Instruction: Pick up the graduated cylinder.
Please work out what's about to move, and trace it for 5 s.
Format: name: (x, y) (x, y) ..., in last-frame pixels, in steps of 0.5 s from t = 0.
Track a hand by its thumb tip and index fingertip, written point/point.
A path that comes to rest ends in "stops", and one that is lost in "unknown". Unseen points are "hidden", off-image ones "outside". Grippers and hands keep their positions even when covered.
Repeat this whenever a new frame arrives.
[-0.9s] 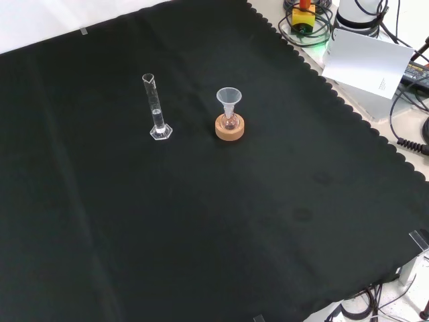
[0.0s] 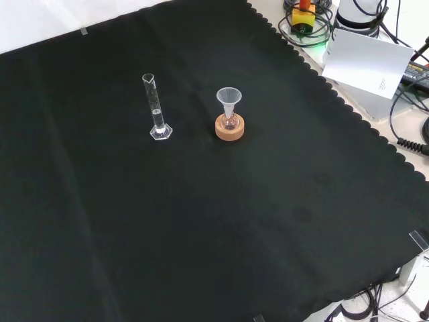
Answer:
robot hand: outside outside outside (173, 14)/(140, 7) (171, 31)/(134, 24) (168, 48)/(128, 42) (171, 55)/(130, 51) (173, 62)/(136, 61) (168, 75)/(136, 76) (164, 85)/(132, 88) (167, 93)/(135, 99)

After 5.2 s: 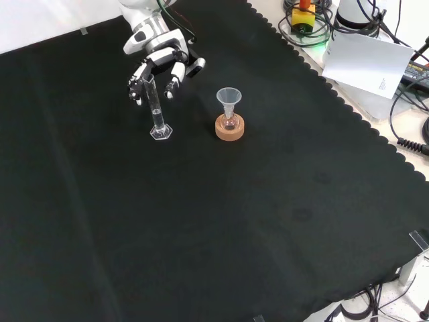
glass graduated cylinder: (156, 109) (156, 109) (156, 109) (156, 109) (156, 109) (156, 109) (156, 109) (156, 108) (155, 103) (156, 93) (159, 78)
robot hand: (170, 96)/(139, 103) (170, 100)/(141, 107) (170, 103)/(141, 111) (169, 105)/(140, 113) (171, 108)/(144, 117) (169, 108)/(143, 117) (168, 108)/(144, 117) (166, 107)/(146, 116) (164, 104)/(147, 112) (164, 96)/(147, 101) (168, 81)/(150, 85)

